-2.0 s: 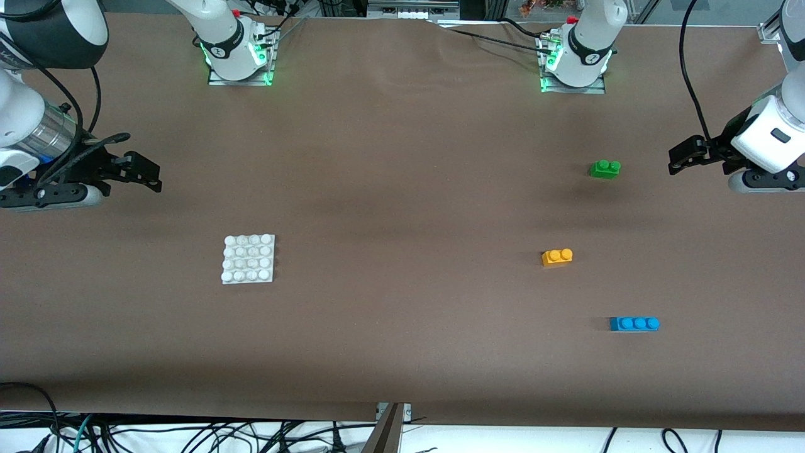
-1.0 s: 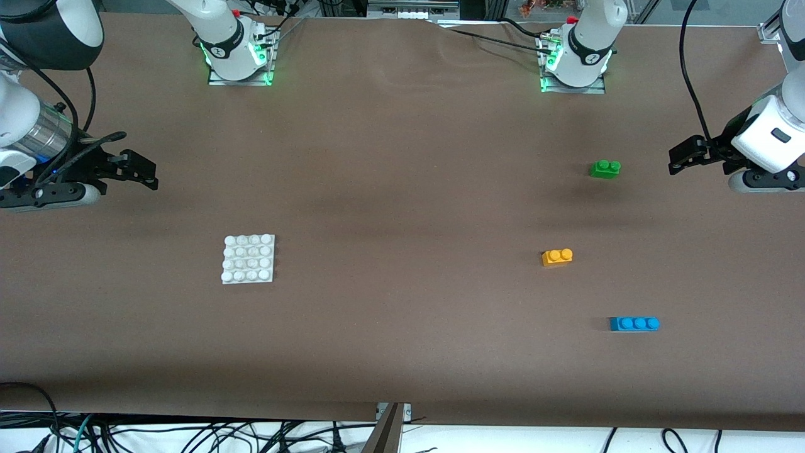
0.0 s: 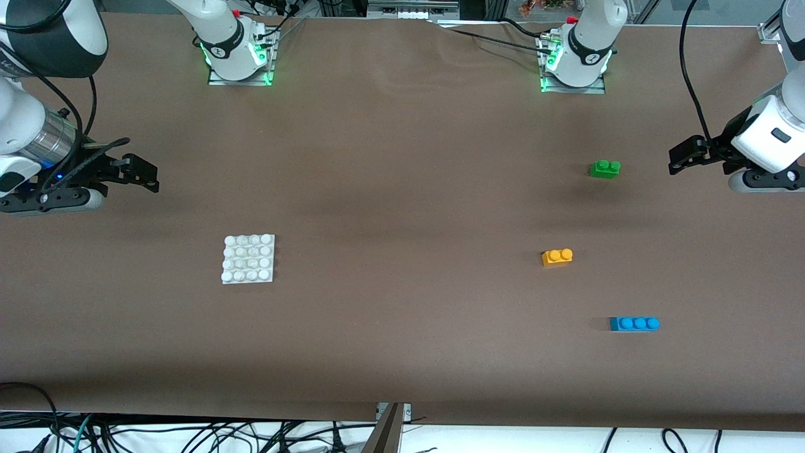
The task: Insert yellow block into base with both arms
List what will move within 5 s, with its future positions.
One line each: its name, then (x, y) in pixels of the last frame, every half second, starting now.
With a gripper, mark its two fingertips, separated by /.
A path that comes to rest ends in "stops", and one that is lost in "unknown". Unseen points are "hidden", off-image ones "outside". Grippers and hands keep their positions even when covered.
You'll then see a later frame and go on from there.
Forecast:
robot's right gripper: (109, 192)/(155, 188) (109, 192)/(155, 188) (109, 193)/(155, 188) (112, 197)/(158, 193) (156, 234)/(193, 232) (186, 250)/(218, 251) (209, 256)/(240, 258) (212, 257)/(243, 259) (214, 257)/(244, 259) (219, 260)/(249, 260) (230, 262)/(253, 262)

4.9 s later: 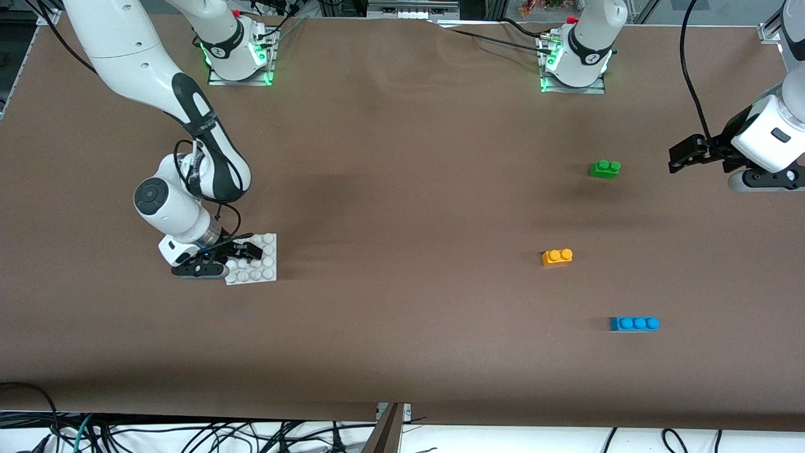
white studded base: (252, 259) (264, 260) (288, 260) (320, 254) (349, 250) (370, 246) (390, 239) (406, 231) (417, 228) (425, 229) (425, 229)
robot's right gripper: (228, 261)/(253, 261) (240, 262)/(260, 262) (260, 262)/(280, 262) (292, 257)/(312, 257) (322, 252)/(342, 252) (348, 249)/(367, 250) (366, 243)/(386, 244) (384, 232)/(404, 232) (395, 232)/(414, 232) (394, 232)/(420, 232) (381, 237)/(412, 240)

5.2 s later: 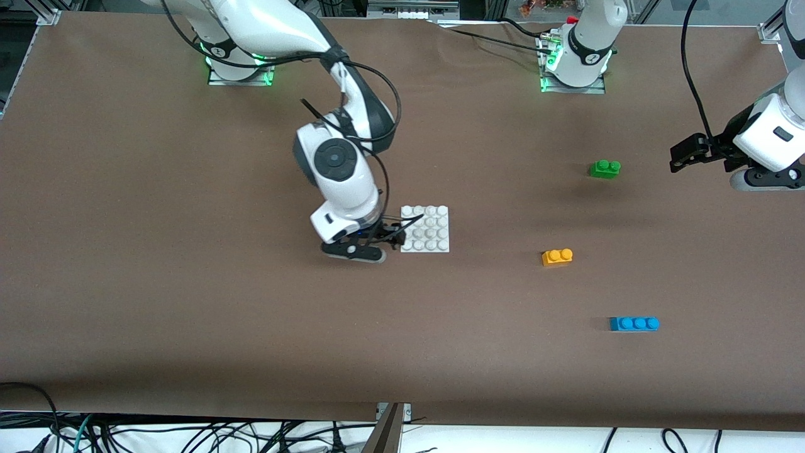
yellow block: (557, 257) (557, 257) (557, 257) (557, 257) (557, 257) (557, 257) (557, 257) (557, 257) (557, 257) (554, 262) (504, 250)
robot's left gripper: (674, 167)/(723, 166) (674, 166)/(723, 165) (673, 167)/(723, 165) (661, 179)/(708, 177) (617, 231)/(658, 230) (557, 266)/(593, 261) (547, 265)/(580, 262) (541, 261)/(573, 259) (540, 259)/(570, 258) (546, 266)/(570, 265) (498, 254)/(524, 255)
robot's right gripper: (357, 240)/(392, 245) (254, 240)/(295, 244) (144, 198)/(189, 197) (109, 171)/(158, 169) (106, 171)/(156, 169) (100, 171)/(151, 170) stops

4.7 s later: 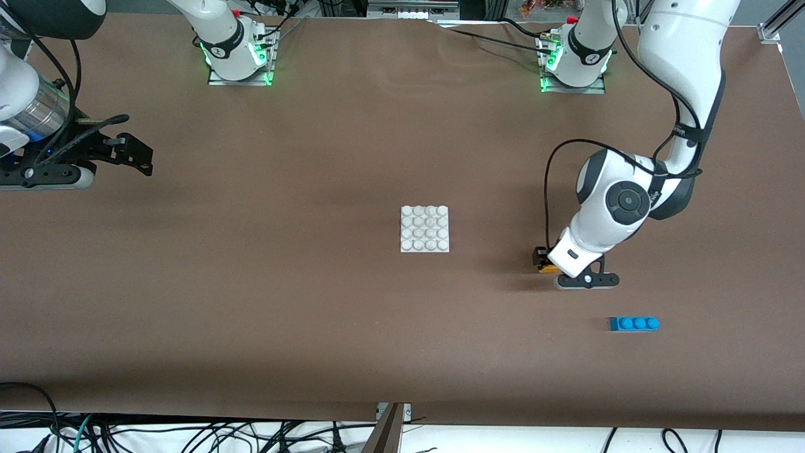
yellow block: (553, 263) (480, 244) (448, 230) (429, 220) stops
robot's left gripper: (540, 265)/(565, 265) (472, 245)/(498, 246) (413, 217)/(437, 219) (417, 220)/(440, 222) (415, 217)/(438, 220) (413, 218)/(436, 220) (413, 218)/(436, 220) (406, 220)/(439, 222) (448, 219)/(487, 217) (571, 212)/(617, 208) (667, 181)/(717, 178)

